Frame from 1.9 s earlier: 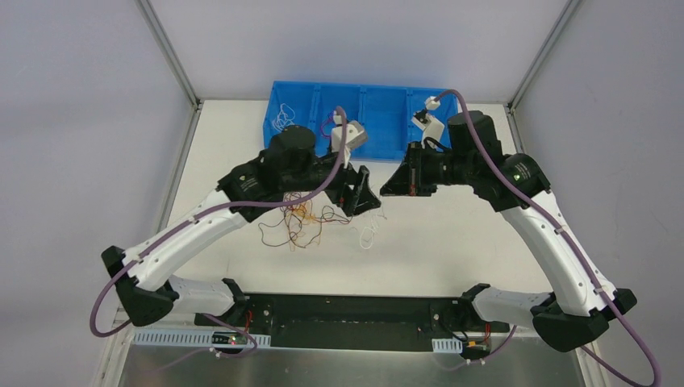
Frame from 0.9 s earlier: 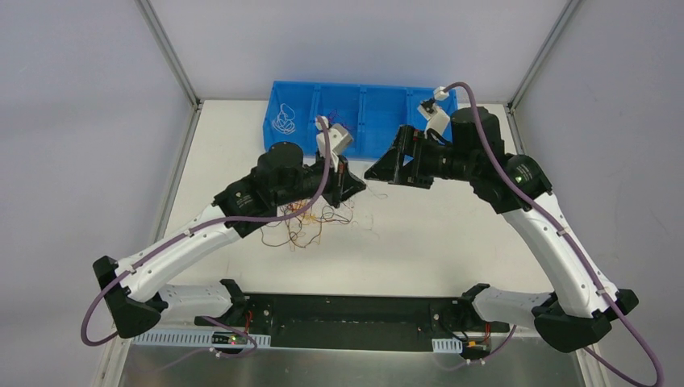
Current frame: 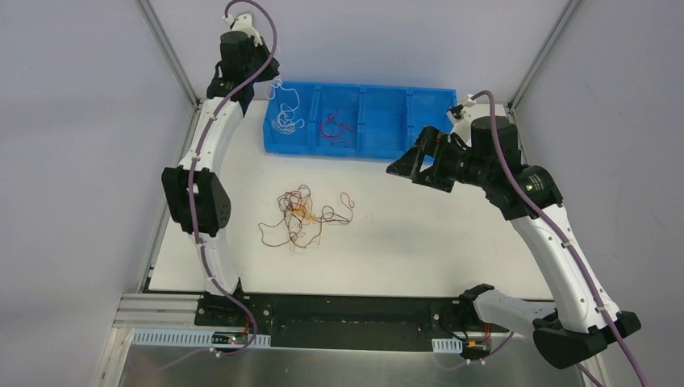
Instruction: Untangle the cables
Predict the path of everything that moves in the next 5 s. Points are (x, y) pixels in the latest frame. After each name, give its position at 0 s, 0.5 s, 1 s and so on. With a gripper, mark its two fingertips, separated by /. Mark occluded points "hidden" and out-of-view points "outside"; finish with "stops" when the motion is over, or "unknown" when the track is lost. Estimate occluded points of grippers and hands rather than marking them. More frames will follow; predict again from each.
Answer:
white cable: (285, 107) (292, 124) stops
red cable: (317, 206) (317, 206) (317, 206) (317, 206) (322, 206) (335, 207) (348, 207) (362, 208) (383, 200) (391, 198) (372, 215)
dark brown cable: (290, 220) (290, 220) (290, 220) (290, 220) (290, 219) (291, 215) (291, 211) (294, 208) (271, 207) (256, 216) (268, 217)
dark brown cable: (313, 218) (313, 218) (313, 218) (313, 218) (315, 218) (322, 218) (328, 218) (335, 217) (306, 212) (293, 215) (297, 217)
orange cable: (303, 228) (303, 228) (303, 228) (303, 228) (304, 226) (305, 223) (306, 219) (308, 218) (285, 215) (273, 225) (280, 228)
robot's left gripper: (277, 62)/(278, 62) (279, 90)/(296, 85) (270, 120)/(295, 110) (273, 210)/(297, 199) (275, 215)/(294, 206) (296, 214)/(318, 208) (301, 206)/(302, 206) (291, 199)/(291, 199) (261, 199)/(262, 198) (248, 210)/(248, 210) (270, 211)/(271, 210)
robot's right gripper: (389, 168)/(413, 177) (391, 164)/(415, 174) (394, 186)/(418, 198) (362, 211)/(386, 217) (339, 202)/(358, 205) (351, 210)/(356, 210) (399, 210)/(399, 210) (443, 208)/(443, 208) (496, 193)/(496, 193) (525, 179)/(525, 179) (448, 195)/(469, 211)

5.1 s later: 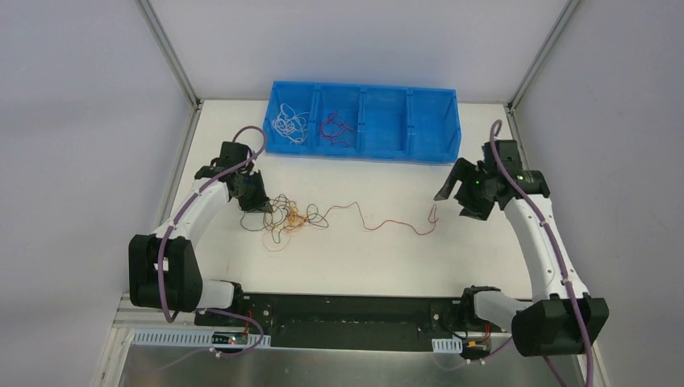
red cable: (369, 218) (374, 219) (379, 220) (405, 216) (443, 213) (442, 213) stops
dark brown cable: (270, 217) (272, 215) (274, 214) (275, 212) (280, 211) (291, 214) (307, 219) (316, 208) (318, 219) (331, 224) (337, 227)
dark brown cable: (298, 217) (301, 217) (305, 217) (317, 213) (331, 209) (340, 214) (353, 219) (356, 212) (358, 213) (366, 213) (370, 213)
orange cable: (281, 229) (284, 228) (288, 226) (311, 219) (349, 208) (345, 217) (340, 224) (341, 215) (345, 222) (356, 225) (360, 227)
orange cable: (294, 219) (298, 218) (302, 216) (326, 209) (365, 202) (376, 206) (389, 211) stops
robot's left gripper: (272, 209)/(273, 209) (276, 205)/(277, 205) (277, 204)/(277, 204) (262, 210)/(262, 209) (252, 209)/(253, 209) (248, 210)/(249, 209) (299, 195)/(299, 195) (314, 187)/(315, 187) (324, 194)/(324, 194) (298, 195)/(319, 194) (318, 215)/(327, 213)
robot's right gripper: (436, 198)/(460, 211) (360, 191)/(385, 193) (367, 209)/(368, 209) (463, 181)/(463, 181) (494, 186)/(494, 186) (503, 184)/(504, 184) (445, 189)/(447, 190) (370, 188)/(389, 194) (334, 206)/(336, 206) (365, 205)/(365, 205) (371, 208)/(371, 208)

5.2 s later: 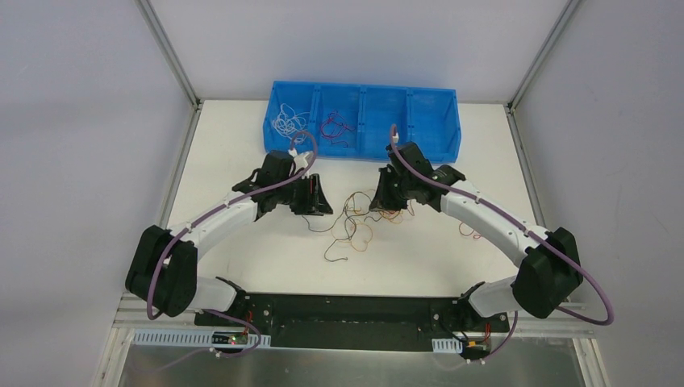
dark brown cable: (337, 227) (337, 227) (336, 225) (330, 206) (311, 183) (294, 168) (297, 210) (298, 213) (299, 214) (299, 215) (302, 189)
dark brown cable: (370, 213) (370, 213) (371, 213) (384, 212) (392, 218) (398, 227) stops
orange cable: (360, 227) (360, 227) (360, 225) (359, 214) (372, 207) (368, 215) stops
orange cable: (389, 213) (389, 213) (389, 212) (391, 210) (397, 214) (401, 216) stops
robot's left gripper: (325, 211)/(333, 211) (331, 217)/(340, 218) (339, 213)/(340, 213) (307, 181)/(307, 181) (276, 125)/(276, 125) (277, 106)/(278, 106) (281, 194)/(281, 194) (270, 203)/(294, 195) (280, 200)/(304, 193) (291, 196)/(300, 194) (298, 174)/(299, 174)
robot's right gripper: (371, 208)/(371, 208) (369, 206)/(369, 206) (370, 204)/(370, 204) (408, 212)/(408, 212) (428, 225)/(428, 225) (434, 227)/(434, 228) (421, 215)/(436, 221) (411, 211)/(437, 221) stops

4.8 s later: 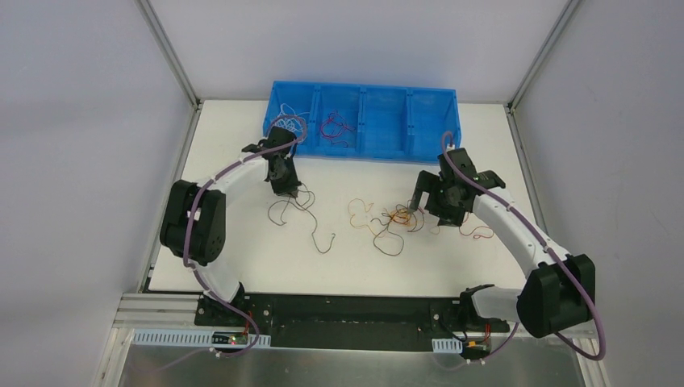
dark brown cable: (299, 216) (305, 157) (359, 110) (380, 106) (391, 115) (384, 129) stops
robot's left gripper: (296, 194)/(297, 194) (309, 134)/(310, 134) (357, 78)/(358, 78) (378, 85)/(378, 85) (390, 91)/(390, 91) (369, 102)/(391, 101) (328, 140)/(358, 142) (339, 207)/(362, 215) (360, 206)/(375, 212) (329, 195)/(329, 195) (351, 207)/(362, 212)
robot's right gripper: (409, 211)/(438, 222) (410, 207)/(439, 219) (437, 188)/(464, 207) (440, 188)/(464, 208) (442, 188)/(465, 209) (439, 186)/(462, 208) (416, 200)/(444, 215) (414, 215)/(440, 224) (409, 216)/(431, 223) (418, 225)/(428, 229) (417, 222)/(417, 222)

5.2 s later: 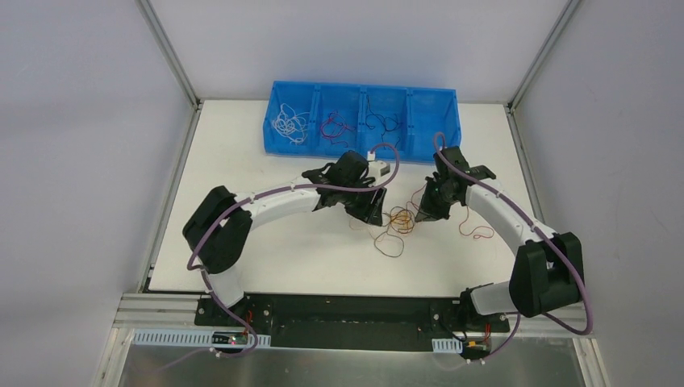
dark brown cable: (393, 230) (393, 230) (392, 230) (392, 231) (392, 232) (393, 232) (393, 231) (389, 228) (385, 229) (381, 227) (378, 226)
orange cable: (368, 218) (368, 218) (368, 218) (368, 218) (368, 218) (368, 218) (360, 201) (342, 159) (308, 111) (324, 156) (341, 189)
orange cable: (402, 219) (401, 219) (401, 219) (401, 219) (401, 219) (402, 219) (400, 216) (395, 210) (390, 204) stops
robot's left gripper: (372, 217)/(382, 223) (377, 225)/(386, 230) (382, 232)/(387, 235) (381, 234)/(387, 241) (379, 239)/(382, 242) (381, 237)/(384, 242) (383, 240)/(384, 240) (375, 211)/(376, 211) (306, 112)/(307, 112) (315, 125)/(316, 125) (357, 172)/(357, 172)
robot's right gripper: (417, 219)/(417, 219) (417, 213)/(417, 213) (418, 216)/(418, 216) (417, 217)/(419, 217) (411, 214)/(426, 220) (410, 219)/(429, 227) (400, 243)/(418, 249) (408, 245)/(408, 245) (409, 244)/(409, 244) (392, 219)/(415, 225) (384, 178)/(408, 179)

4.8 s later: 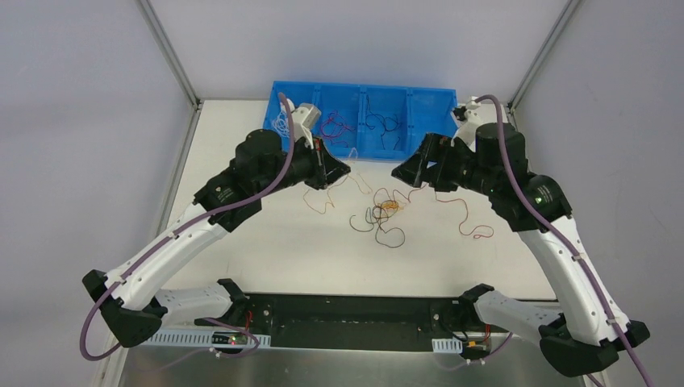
orange cable: (336, 186) (347, 187) (352, 181) (356, 174) (360, 167) (363, 159) (387, 151) (412, 142) (432, 135) stops
robot's left gripper: (350, 167)/(350, 167) (367, 163)/(368, 163) (371, 153)/(371, 153) (370, 151)/(370, 151) (368, 146)/(368, 146) (367, 145)/(367, 144) (330, 153)/(347, 144) (305, 162)/(333, 154) (305, 171)/(336, 168) (338, 199)/(367, 200) (369, 208)/(390, 207)
robot's right gripper: (392, 172)/(417, 174) (364, 187)/(390, 186) (355, 178)/(376, 174) (355, 168)/(380, 163) (357, 159)/(381, 155) (367, 161)/(368, 161) (421, 137)/(421, 137) (442, 111)/(442, 111) (425, 103)/(445, 113) (424, 166)/(446, 177) (398, 182)/(420, 190)

